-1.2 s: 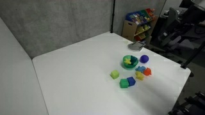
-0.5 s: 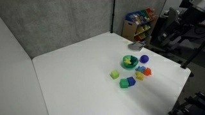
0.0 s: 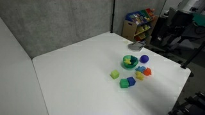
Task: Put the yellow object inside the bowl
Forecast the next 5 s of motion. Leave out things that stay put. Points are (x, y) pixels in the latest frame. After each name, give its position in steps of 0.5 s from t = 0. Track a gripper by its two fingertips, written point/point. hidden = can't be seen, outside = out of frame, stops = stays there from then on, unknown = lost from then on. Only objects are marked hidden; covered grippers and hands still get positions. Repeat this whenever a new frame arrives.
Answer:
gripper: (169, 44)/(158, 44) (163, 51)/(152, 53) (159, 57)/(148, 59) (154, 62)/(144, 65) (151, 67)/(141, 69) (148, 69)/(139, 71) (149, 69)/(139, 71) (147, 70)/(138, 72) (145, 72)/(136, 73) (145, 74)/(135, 75) (144, 75)/(135, 76)

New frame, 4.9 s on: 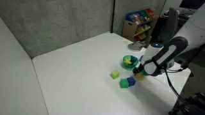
yellow rubber duck: (139, 75) (139, 76) (139, 72) (140, 66) (139, 61) (136, 60) (134, 61) stops
gripper: (144, 75)/(135, 75) (142, 76)/(136, 76) (141, 72)/(136, 72) (142, 65)/(137, 65) (141, 61)/(136, 60) (138, 60)/(133, 59) (138, 59)/(130, 59) (138, 56)/(129, 56) (140, 56)/(131, 57) (147, 58)/(137, 60) (157, 52)/(147, 55)

